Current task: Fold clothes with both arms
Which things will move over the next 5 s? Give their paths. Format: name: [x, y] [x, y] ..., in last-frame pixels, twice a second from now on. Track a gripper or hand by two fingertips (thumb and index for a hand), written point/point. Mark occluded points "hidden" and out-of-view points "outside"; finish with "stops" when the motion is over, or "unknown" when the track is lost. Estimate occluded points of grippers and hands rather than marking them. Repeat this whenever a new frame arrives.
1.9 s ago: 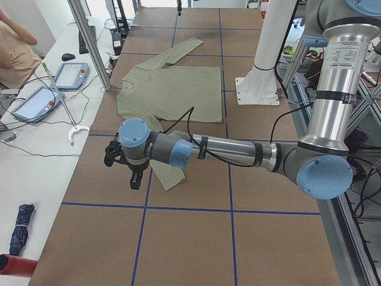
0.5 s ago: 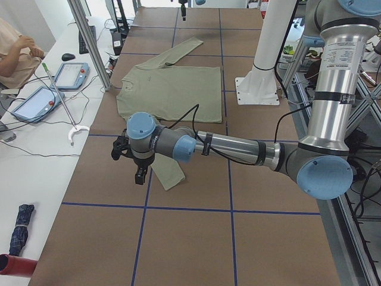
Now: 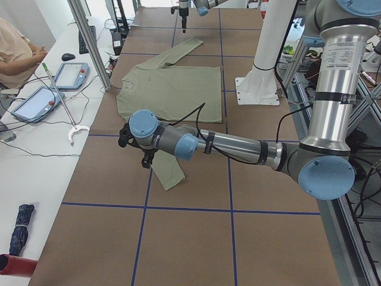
hand on the left: [43, 46]/[47, 52] [43, 53]/[47, 52] [41, 56]/[45, 55] [40, 58]/[44, 58] stops
robot's left gripper: [150, 163]/[156, 144] [148, 157]/[156, 138] [147, 152]/[155, 134] [147, 152]/[155, 133] [147, 152]/[155, 133] [147, 151]/[155, 133] [147, 149]/[155, 130] [146, 146]/[154, 127] stops
robot's right gripper: [185, 34]/[185, 30] [188, 39]/[192, 35] [191, 38]/[195, 35] [192, 39]/[195, 37] [192, 40]/[194, 38] [194, 39]/[194, 39] [191, 39]/[191, 39] [168, 42]/[168, 42] [149, 61]/[149, 61] [153, 84]/[153, 84] [156, 92]/[156, 92]

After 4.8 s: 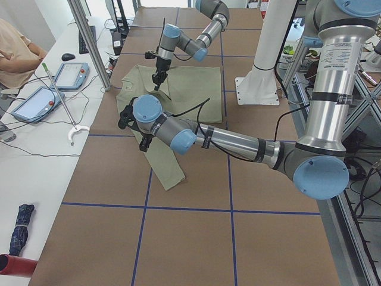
robot's left gripper: [146, 146]/[154, 127] [146, 143]/[154, 125] [141, 146]/[149, 127] [144, 167]/[149, 149] [153, 181]/[157, 164] [159, 190]/[162, 173] [164, 192]/[167, 177] [165, 193]/[168, 180] [167, 193]/[169, 183] [168, 187]/[168, 187] [168, 160]/[168, 160]
robot's right gripper: [156, 90]/[156, 90] [154, 93]/[154, 93] [148, 92]/[155, 90] [141, 70]/[149, 71] [144, 55]/[152, 57] [146, 53]/[153, 55] [149, 45]/[156, 47] [153, 34]/[159, 35] [154, 30]/[160, 32] stops

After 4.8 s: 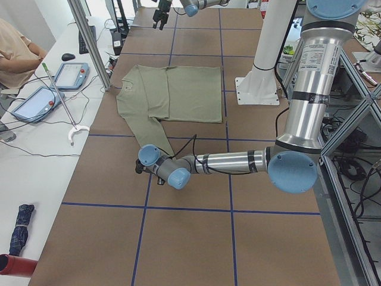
olive green long-sleeve shirt: [165, 102] [166, 100] [166, 97] [167, 95] stops
robot's left gripper: [167, 177]/[167, 176] [163, 128]/[163, 128] [156, 81]/[156, 81] [149, 59]/[149, 59] [156, 59]/[156, 59] [159, 60]/[159, 59] [161, 59]/[161, 57] [163, 59]/[162, 51] [164, 62]/[163, 53] [171, 69]/[170, 59] [173, 67]/[173, 57]
robot's right gripper: [154, 30]/[160, 31] [156, 24]/[161, 25] [158, 18]/[162, 18] [160, 16]/[165, 16] [162, 15]/[167, 14] [163, 14]/[167, 14] [163, 14]/[167, 14] [162, 13]/[167, 13] [168, 28]/[173, 27] [190, 46]/[196, 45] [206, 61]/[213, 59]

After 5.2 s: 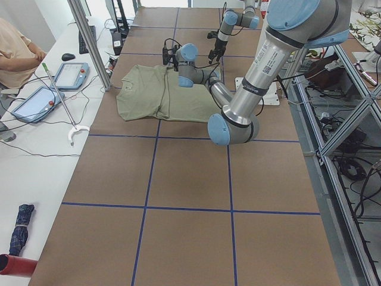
robot's left gripper: [174, 67]/[173, 56] [173, 66]/[173, 55] [172, 66]/[172, 55] [173, 65]/[172, 54] [173, 65]/[172, 54] [174, 68]/[174, 57] [188, 83]/[186, 73] [208, 112]/[205, 102] [220, 121]/[216, 113] [221, 124]/[218, 117] [220, 121]/[219, 119]
robot's right gripper: [210, 65]/[216, 62] [213, 69]/[219, 66] [214, 71]/[220, 67] [216, 71]/[221, 68] [217, 70]/[219, 69] [219, 68]/[219, 68] [221, 65]/[221, 65] stops

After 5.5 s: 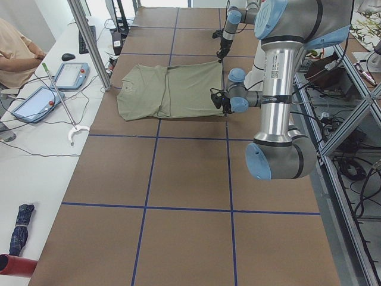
olive green long-sleeve shirt: [170, 91] [177, 90] [184, 89] [179, 90] [175, 91] [172, 91] [169, 92] stops
robot's left gripper: [224, 112]/[224, 112] [241, 94]/[241, 94] [239, 85]/[239, 84] [215, 87]/[215, 87] [175, 93]/[175, 93] [152, 104]/[152, 103] [146, 112]/[146, 111] [145, 114]/[145, 113] [146, 115]/[145, 108] stops
robot's right gripper: [220, 63]/[220, 63] [232, 56]/[232, 56] [227, 48]/[228, 48] [206, 51]/[206, 50] [175, 51]/[176, 51] [158, 59]/[158, 59] [154, 63]/[155, 62] [153, 64]/[155, 63] [158, 61]/[164, 57] [175, 58]/[182, 55] [183, 64]/[191, 61]

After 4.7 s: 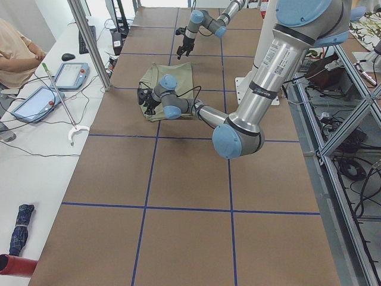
olive green long-sleeve shirt: [168, 92] [168, 92] [168, 92] [173, 90] [181, 87] [190, 83] [201, 80] [211, 77] stops
robot's left gripper: [146, 114]/[145, 107] [145, 114]/[144, 107] [145, 114]/[144, 107] [145, 114]/[144, 107] [145, 108]/[145, 102] [159, 97]/[158, 89] [170, 94]/[168, 86] [187, 98]/[185, 89] [202, 105]/[199, 96] [205, 107]/[203, 100] [207, 108]/[205, 102]
robot's right gripper: [178, 60]/[186, 57] [184, 65]/[192, 62] [187, 66]/[190, 65] [188, 65]/[189, 65] [199, 59]/[199, 59] [224, 54]/[224, 54] [244, 51]/[244, 51] [240, 54]/[243, 49] [213, 47]/[221, 44] [202, 47]/[210, 44] [200, 49]/[207, 46]

